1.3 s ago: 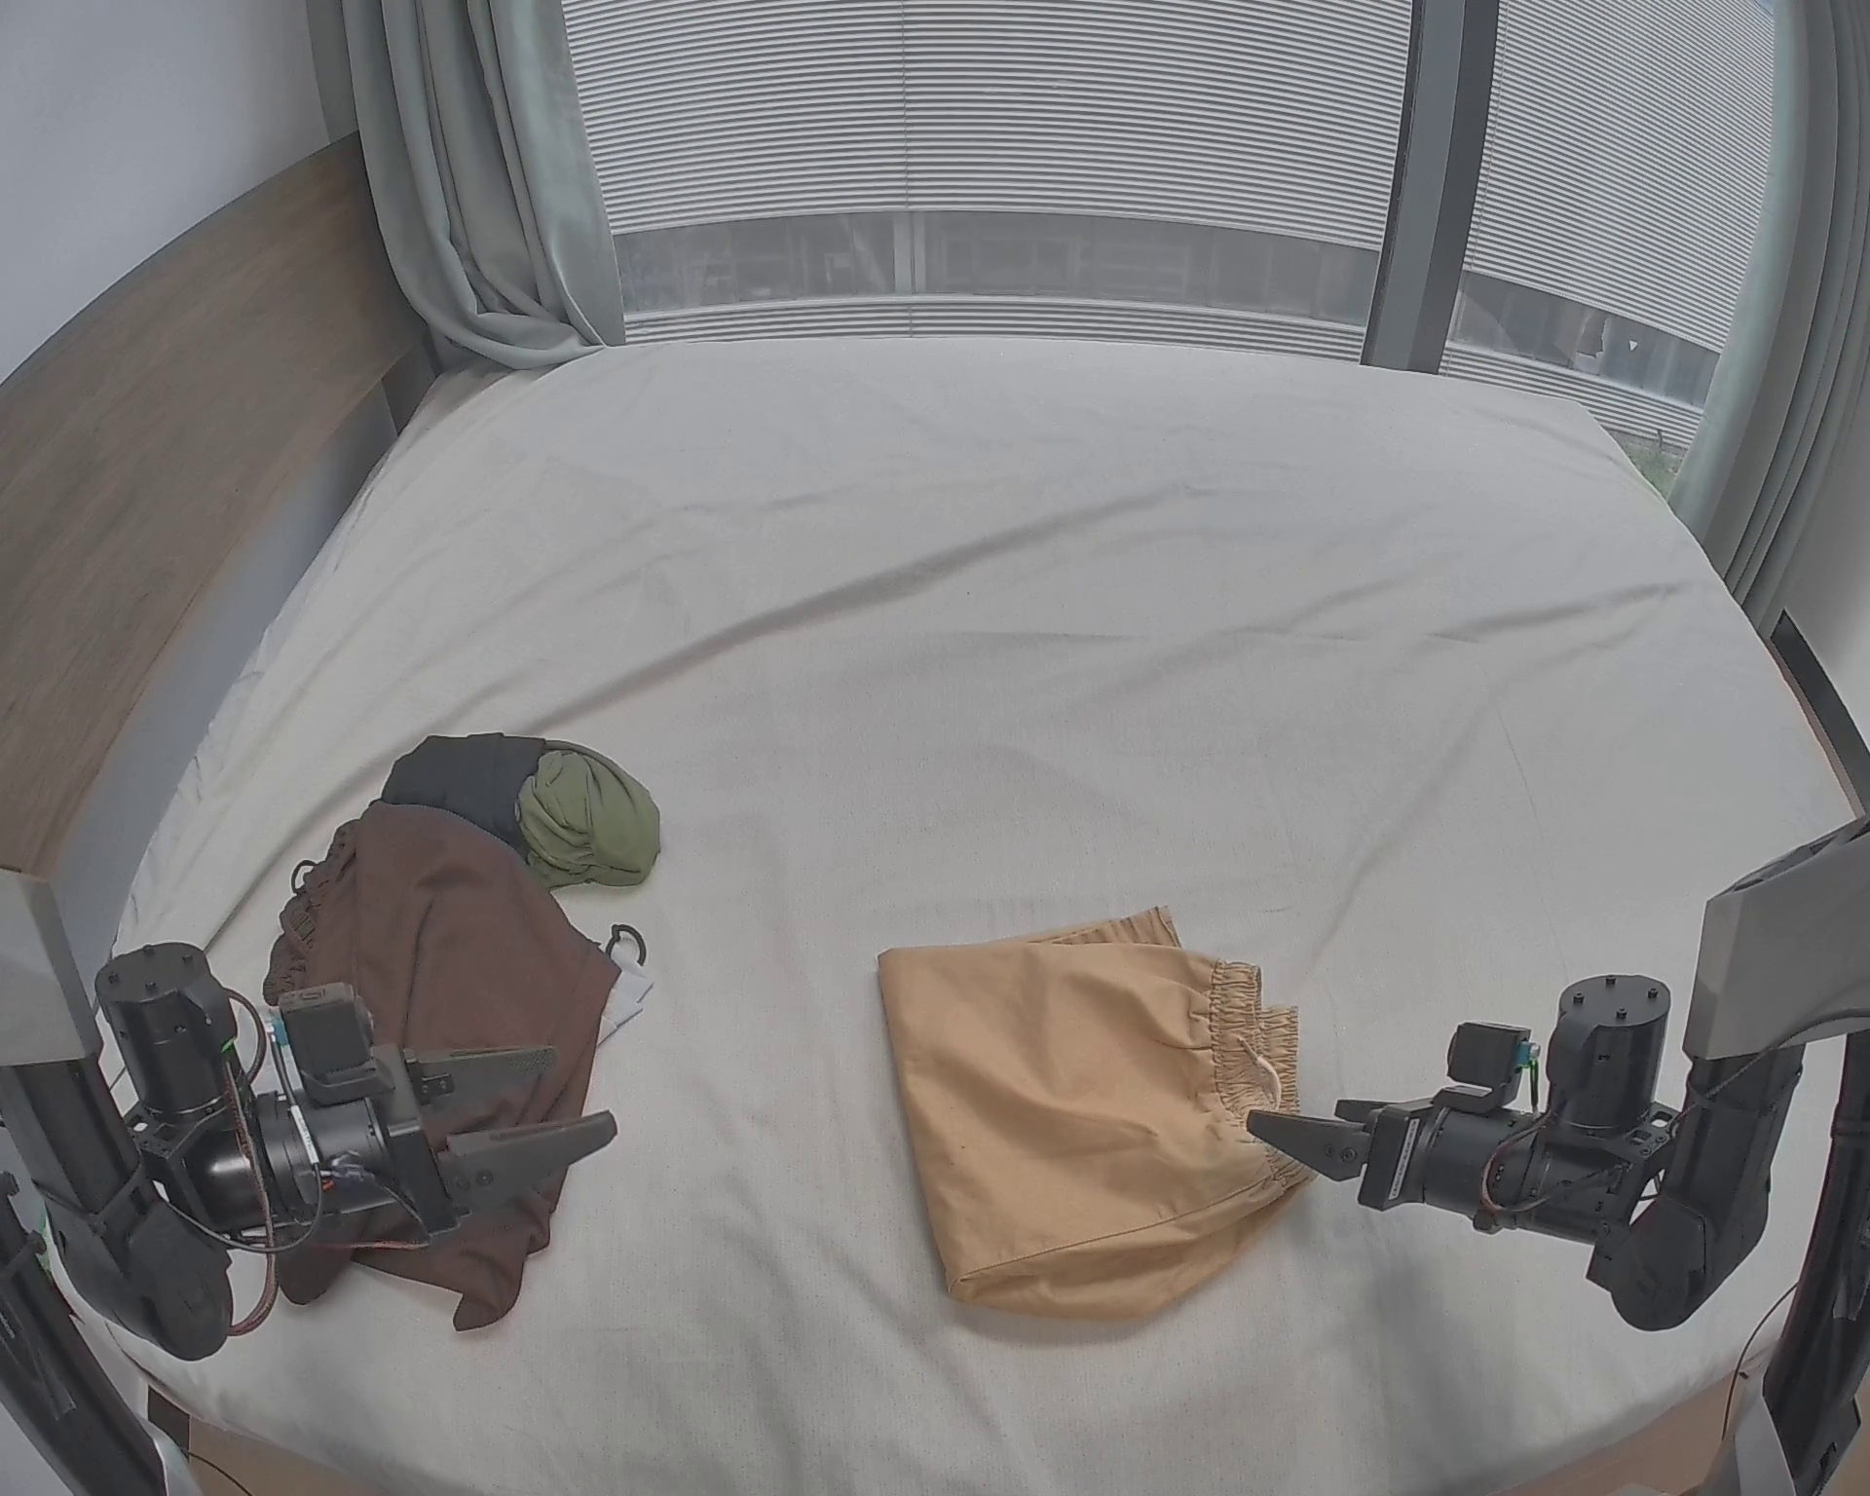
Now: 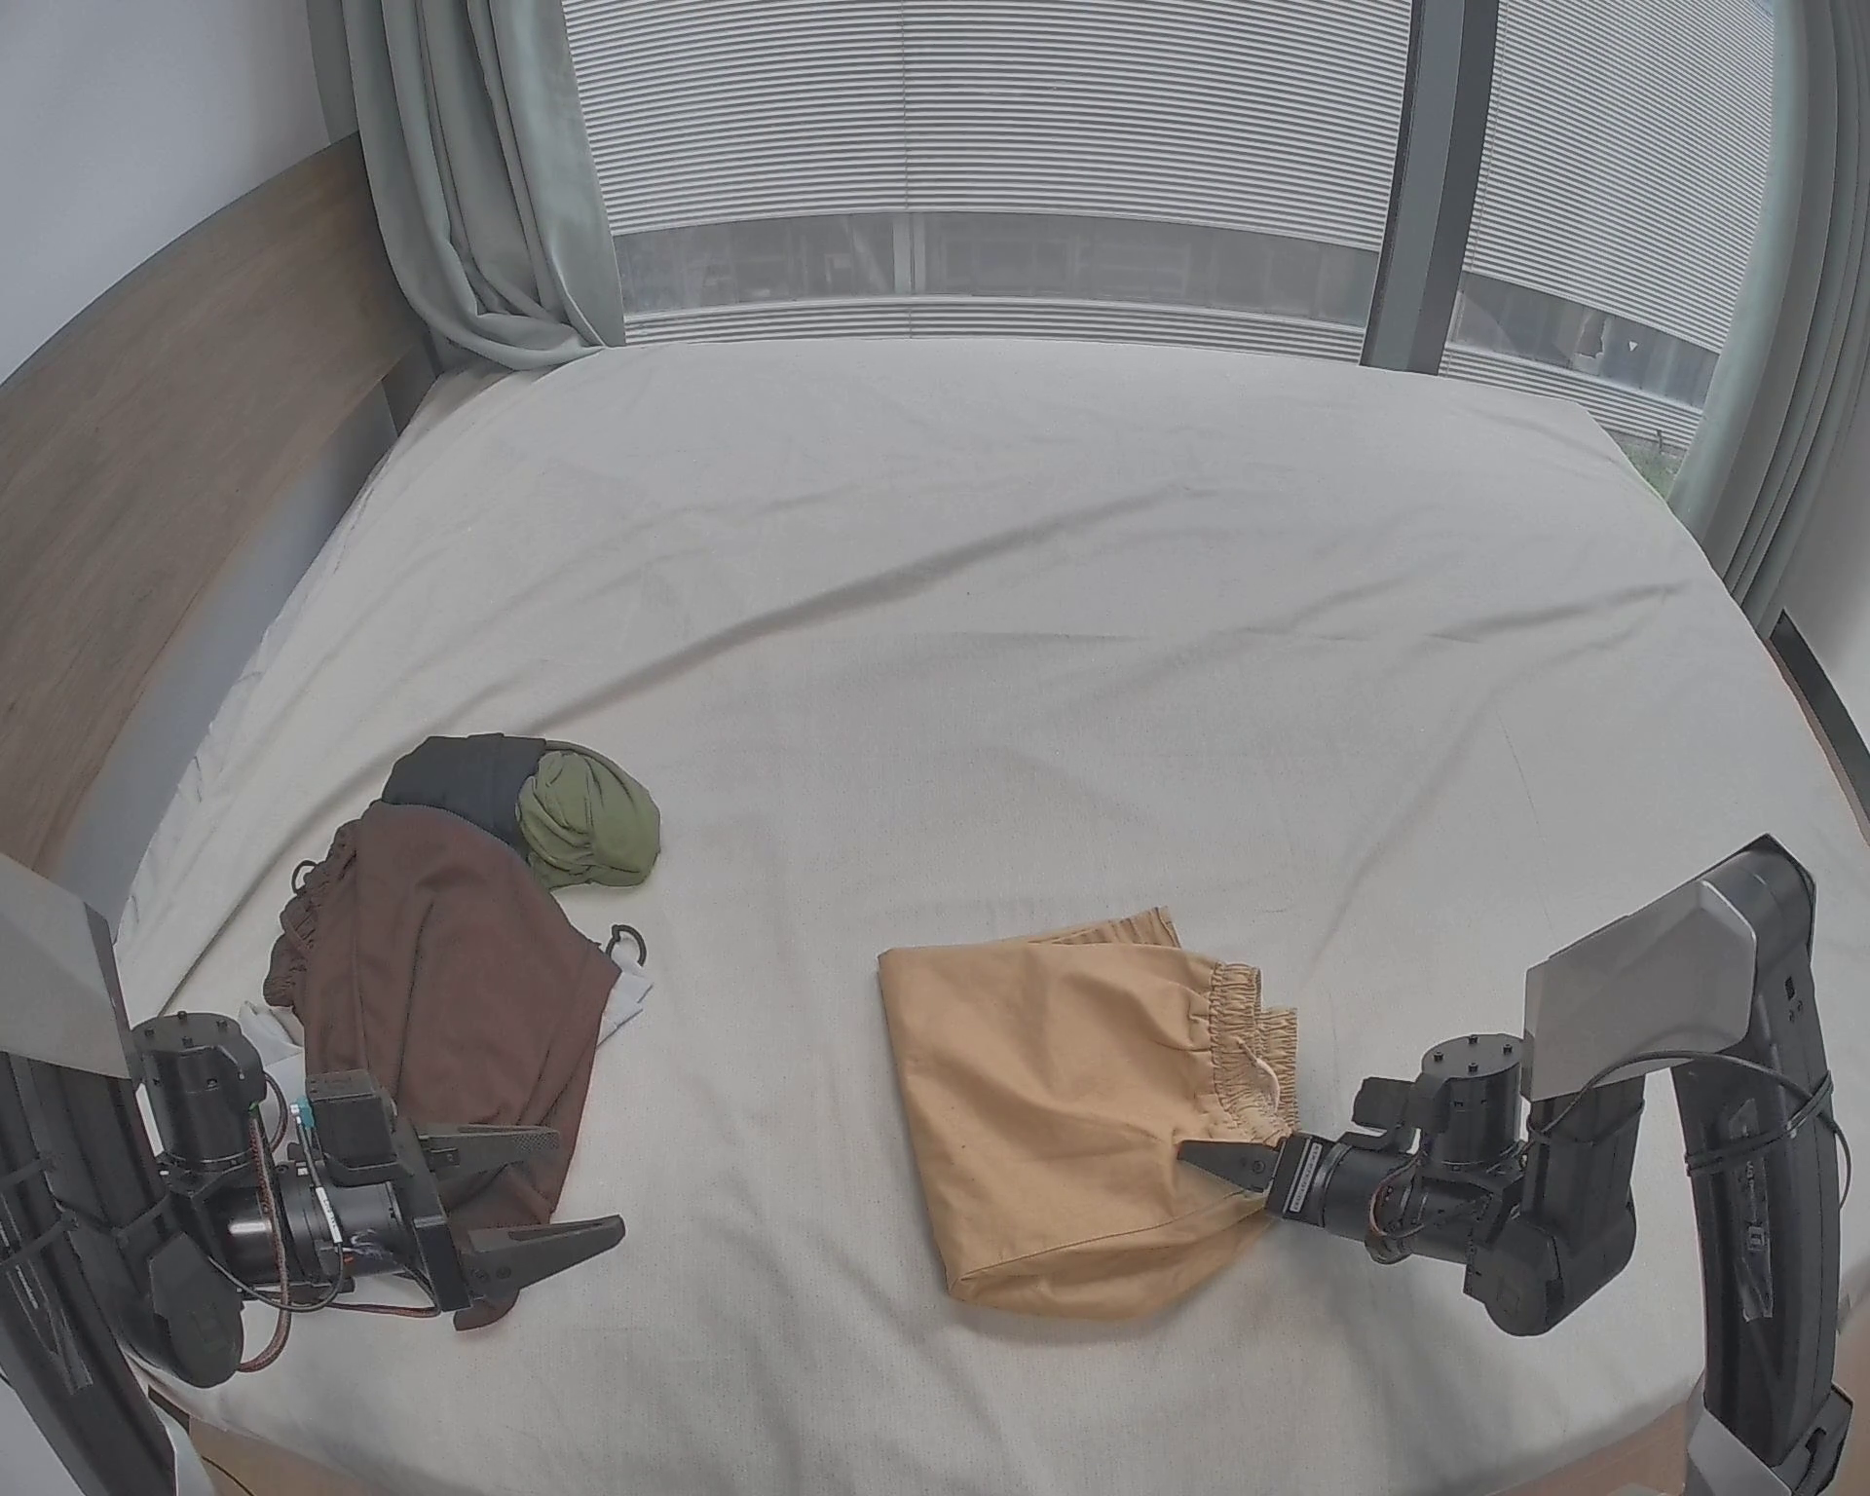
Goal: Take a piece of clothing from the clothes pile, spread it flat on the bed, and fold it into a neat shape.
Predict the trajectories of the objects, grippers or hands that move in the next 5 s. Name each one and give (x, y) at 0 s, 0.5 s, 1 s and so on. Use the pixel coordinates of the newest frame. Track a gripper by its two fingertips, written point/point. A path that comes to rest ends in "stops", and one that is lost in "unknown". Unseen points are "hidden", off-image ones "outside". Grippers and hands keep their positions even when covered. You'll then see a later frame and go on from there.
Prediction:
tan shorts: (1081, 1116) (1080, 1116) (1079, 1116) (1077, 1115) (1072, 1107) (1078, 1012) (1083, 917) (1083, 831) (1063, 780) (1037, 816) (1010, 852)
robot's right gripper: (1188, 1145)/(1268, 1167) (1168, 1143)/(1249, 1165) (1202, 1159)/(1218, 1163) (1183, 1154)/(1199, 1158) (1171, 1093)/(1187, 1095) (1174, 950)/(1188, 954) (1165, 842)/(1180, 848) (1137, 723)/(1153, 733) (1107, 682)/(1123, 693) (1052, 667)/(1069, 677) (1054, 765)/(1070, 773)

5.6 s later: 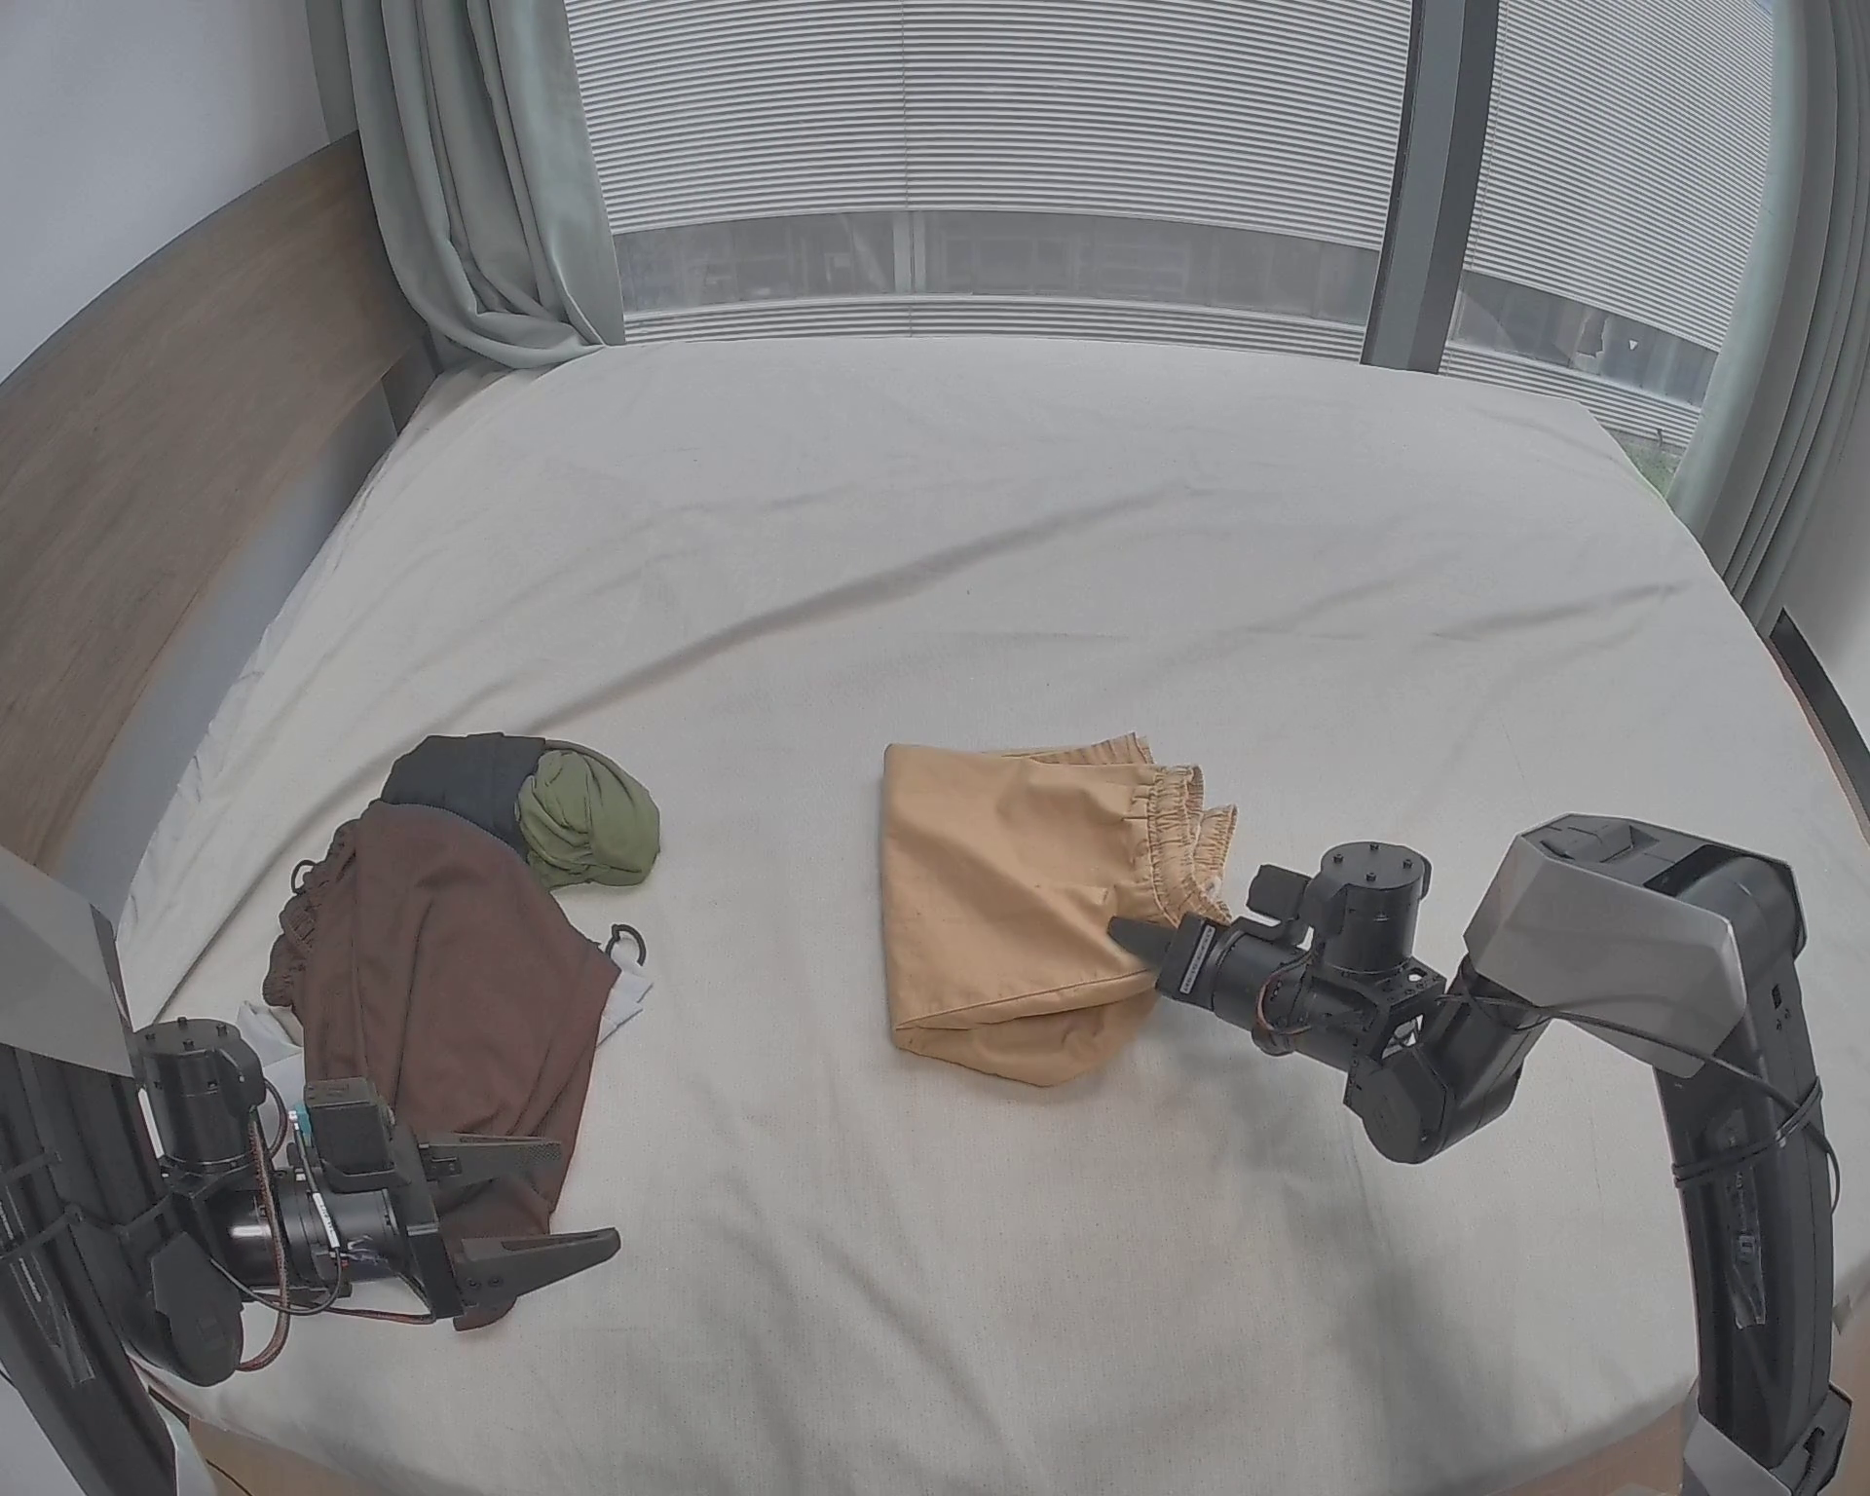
robot's left gripper: (556, 1148)/(609, 1238) (557, 1146)/(610, 1237) (558, 1142)/(611, 1234) (558, 1141)/(611, 1233) (568, 1138)/(616, 1236) (645, 1133)/(681, 1273) (656, 1199)/(636, 1403) (573, 1327)/outside (428, 1455)/outside (164, 1251)/(276, 1415) (84, 1250)/(214, 1325)
robot's right gripper: (1116, 919)/(1132, 924) (1118, 912)/(1196, 939) (1170, 811)/(1250, 842) (1082, 873)/(1171, 893) (1087, 913)/(1177, 931) (1178, 864)/(1277, 873) (1411, 916)/(1506, 894) (1663, 924)/(1729, 892) (1774, 1123)/(1838, 1061) (1784, 1206)/outside (1809, 1200)/outside

